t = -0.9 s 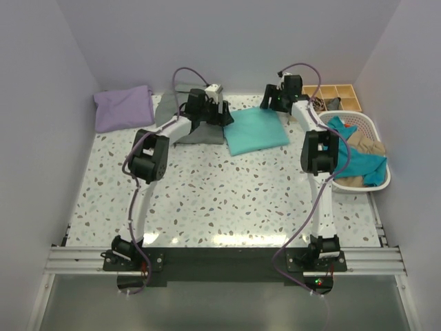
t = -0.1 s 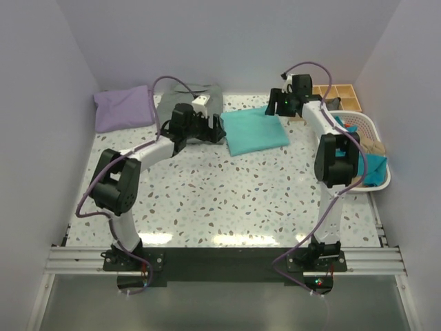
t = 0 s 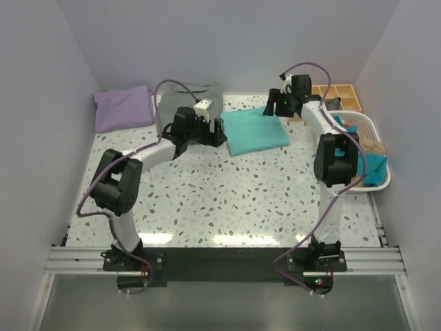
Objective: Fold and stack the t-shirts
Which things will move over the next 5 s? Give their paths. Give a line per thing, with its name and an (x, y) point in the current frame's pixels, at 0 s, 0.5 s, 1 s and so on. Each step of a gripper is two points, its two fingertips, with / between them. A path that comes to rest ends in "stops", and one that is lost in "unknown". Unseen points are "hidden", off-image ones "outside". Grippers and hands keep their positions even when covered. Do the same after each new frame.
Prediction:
folded teal t-shirt: (256, 130) (255, 136) (255, 151) (256, 173) (256, 180) (257, 187) (253, 183) (248, 179) (247, 176) stops
robot's left gripper: (211, 133)/(226, 138) (213, 141)/(228, 146) (203, 138)/(220, 144) (202, 150)/(219, 155) (212, 153)/(227, 160) (224, 161)/(237, 169) (226, 163)/(238, 170) (223, 169)/(235, 176) (217, 167)/(231, 173) (220, 149)/(235, 157) (228, 163)/(241, 169)
robot's right gripper: (264, 114)/(276, 115) (249, 125)/(261, 125) (251, 154)/(264, 153) (255, 190)/(269, 186) (266, 171)/(284, 169) (284, 186)/(300, 189) (276, 191)/(293, 196) (264, 172)/(279, 173) (258, 155)/(273, 155) (249, 160)/(262, 160) (257, 161)/(272, 161)

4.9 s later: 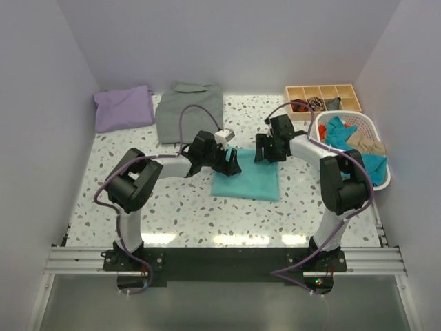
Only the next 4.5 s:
folded teal t-shirt: (245, 174) (244, 172) (244, 172) (244, 172) (252, 172) (261, 172) (205, 108) (152, 92) (132, 102) (129, 103)
robot's left gripper: (228, 164)/(241, 171) (224, 161)/(238, 167) (210, 147)/(228, 155) (197, 162)/(215, 167) (224, 162)/(237, 170) (245, 168)/(245, 168) (197, 87)/(197, 87) (127, 85)/(127, 85) (100, 87)/(105, 88) (95, 94)/(118, 96)
robot's right gripper: (256, 160)/(270, 160) (265, 162)/(281, 162) (267, 150)/(284, 149) (267, 152)/(284, 151) (268, 153)/(285, 153) (271, 154)/(288, 154) (270, 154)/(287, 154) (266, 158)/(283, 158) (258, 157)/(273, 158) (257, 156)/(272, 156)

